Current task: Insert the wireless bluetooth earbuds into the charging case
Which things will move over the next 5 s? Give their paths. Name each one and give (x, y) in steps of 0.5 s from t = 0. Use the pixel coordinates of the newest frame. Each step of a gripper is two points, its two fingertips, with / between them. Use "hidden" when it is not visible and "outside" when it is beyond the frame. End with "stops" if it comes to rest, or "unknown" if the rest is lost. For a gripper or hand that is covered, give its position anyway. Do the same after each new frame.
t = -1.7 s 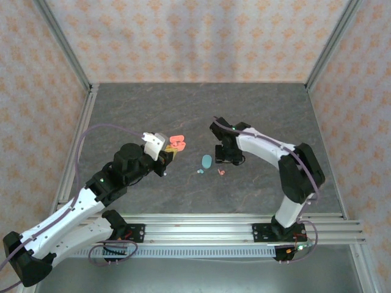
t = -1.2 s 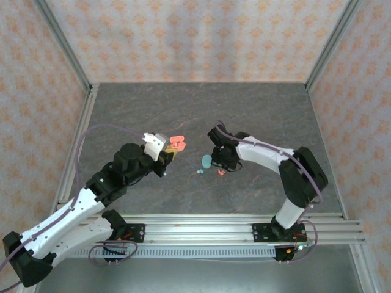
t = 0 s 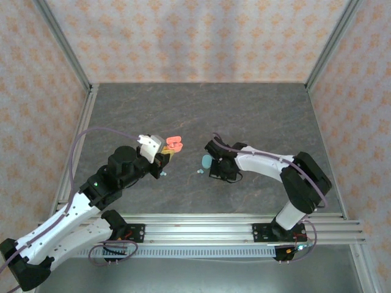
robot's right gripper: (219, 177)/(219, 177) (224, 178)/(224, 178) (225, 175)/(226, 175) (229, 152)/(229, 152) (228, 144)/(230, 145) (224, 153)/(233, 157) (222, 149)/(230, 153) (226, 152)/(229, 153) (221, 158)/(223, 158) (221, 157)/(223, 159) (230, 162)/(236, 165)

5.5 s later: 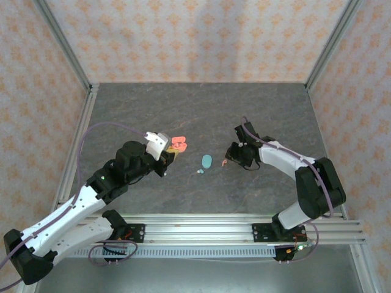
pink charging case: (179, 144) (179, 144) (179, 144) (182, 139) (187, 131) (193, 123) (194, 120) (194, 119) (195, 120) (194, 119) (192, 118)
pink earbud: (224, 162) (223, 163) (223, 163) (219, 152) (213, 135) (207, 117) (203, 113) (202, 115) (203, 116) (201, 117) (198, 116)
robot's left gripper: (174, 149)/(175, 150) (174, 148)/(175, 149) (174, 148)/(175, 149) (174, 148)/(175, 149) (179, 140)/(180, 142) (187, 128)/(189, 129) (190, 125)/(191, 126) stops
robot's right gripper: (229, 157)/(234, 160) (224, 162)/(229, 164) (223, 160)/(226, 161) (226, 159)/(226, 159) (223, 132)/(223, 132) (211, 116)/(211, 116) (207, 113)/(207, 113) (205, 116)/(206, 116) (206, 118)/(206, 118) (202, 119)/(206, 119) (198, 120)/(203, 120)

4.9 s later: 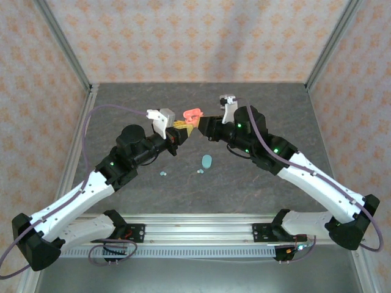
robot's right gripper: (198, 119)/(203, 119) (196, 119)/(201, 118) (194, 118)/(202, 118) (193, 118)/(202, 117) (192, 118)/(201, 117) (191, 117)/(201, 117) (189, 118)/(200, 117) (188, 116)/(199, 116) (203, 109)/(216, 113) (191, 112)/(200, 119) (193, 112)/(196, 116)

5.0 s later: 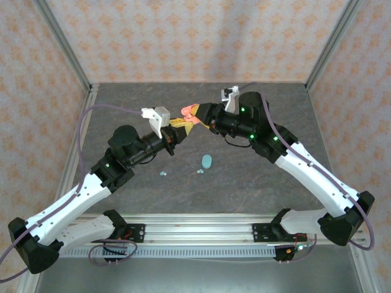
pink charging case: (191, 115) (191, 114) (192, 114) (193, 117) (193, 123) (198, 129) (199, 128) (200, 118) (201, 110) (192, 115) (181, 126)
pink earbud: hidden hidden hidden (198, 118) (198, 123) (203, 129) hidden hidden hidden hidden hidden
robot's left gripper: (189, 122)/(190, 123) (187, 119)/(193, 125) (193, 119)/(196, 122) (194, 122)/(196, 124) (193, 128)/(195, 130) (197, 134)/(198, 136) (198, 131)/(199, 133) (201, 120)/(202, 122) (202, 112)/(203, 113) (187, 119)/(197, 127) (146, 130)/(162, 136)
robot's right gripper: (193, 112)/(196, 116) (193, 113)/(196, 116) (194, 113)/(197, 116) (195, 112)/(204, 118) (211, 99)/(220, 103) (197, 115)/(201, 118) (207, 121)/(214, 124) (202, 116)/(206, 119) (203, 109)/(204, 110) (208, 110)/(210, 112) (192, 128)/(195, 130)

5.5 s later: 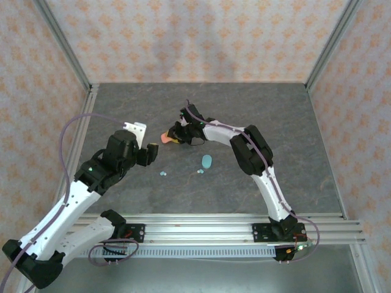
blue charging case: (206, 161) (206, 161) (206, 161) hidden hidden hidden (212, 145) (212, 146) (212, 145) (208, 133) (199, 123)
robot's left gripper: (137, 140)/(154, 145) (139, 141)/(157, 145) (171, 150)/(187, 154) (200, 158)/(215, 164) (202, 162)/(210, 166) (205, 154)/(210, 158) (209, 148)/(213, 154) (211, 150)/(214, 155) (209, 147)/(212, 153) (174, 120)/(186, 132) (189, 118)/(197, 128)
robot's right gripper: (168, 137)/(171, 139) (171, 134)/(179, 137) (215, 130)/(224, 136) (238, 143)/(246, 150) (237, 147)/(246, 154) (230, 143)/(237, 150) (216, 138)/(223, 144) (212, 141)/(219, 147) (213, 143)/(214, 145) (214, 127)/(215, 130) (202, 120)/(202, 123)

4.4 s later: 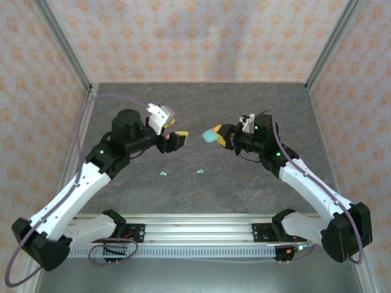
blue charging case: (211, 136) (199, 124) (197, 122) (196, 121) (196, 121) (195, 123) (191, 127) (191, 130) (190, 131) (189, 129) (189, 126)
robot's left gripper: (176, 121)/(188, 133) (187, 118)/(196, 128) (192, 118)/(199, 127) (195, 121)/(201, 129) (197, 123)/(199, 127) (195, 125)/(197, 129) (191, 129)/(193, 135) (190, 132)/(192, 138) stops
robot's right gripper: (214, 132)/(215, 135) (203, 120)/(203, 123) (201, 118)/(201, 121) (200, 118)/(200, 121) (200, 117)/(200, 120) (206, 111)/(209, 122) (204, 126)/(213, 125) (196, 137)/(206, 132) (196, 133)/(207, 128) (194, 124)/(205, 123) (191, 125)/(200, 128)

